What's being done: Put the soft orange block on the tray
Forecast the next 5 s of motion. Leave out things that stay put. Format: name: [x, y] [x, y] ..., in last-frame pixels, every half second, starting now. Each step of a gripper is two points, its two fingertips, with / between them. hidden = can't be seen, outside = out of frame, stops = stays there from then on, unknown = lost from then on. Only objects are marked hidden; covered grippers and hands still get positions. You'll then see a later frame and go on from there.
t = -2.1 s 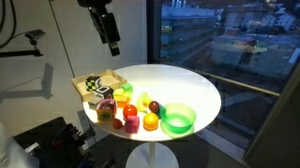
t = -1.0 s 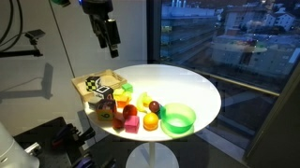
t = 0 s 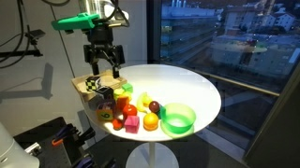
gripper: [116, 79]/[97, 76] [115, 88]/[95, 85] [114, 88]/[95, 86] [116, 88]/[97, 86] [117, 90]/[97, 91] [114, 94]/[93, 95] [117, 97]/[97, 99] [119, 98]/[101, 100] [120, 99]/[103, 100] [119, 101]/[101, 101] [117, 103]/[99, 103]

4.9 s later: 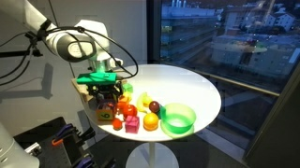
soft orange number block: [106, 110] [106, 110] [106, 110] [106, 110] [106, 108] [106, 106] [106, 102] [104, 92] [101, 86] [100, 81] [102, 77]
gripper: [117, 103]/[99, 103] [117, 103]/[98, 103] [116, 103]/[98, 103] [115, 105]/[97, 105] [114, 108]/[102, 108] [110, 108]/[102, 108] [109, 99]/[103, 99] [106, 88]/[100, 89] [102, 84]/[96, 84] [102, 77]/[97, 78] [104, 73]/[98, 73]

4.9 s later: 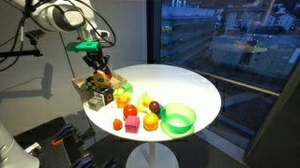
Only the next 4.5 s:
soft orange number block: [102, 77] [104, 74] [105, 75] [107, 79] stops
gripper: [104, 74]/[98, 74] [105, 71]/[100, 70] [106, 72]/[101, 71] [109, 72]/[98, 70] [109, 72]/[98, 70] [110, 73]/[98, 71] [113, 73]/[101, 70] [116, 73]/[105, 69] [118, 72]/[107, 68] [122, 68]/[110, 62]

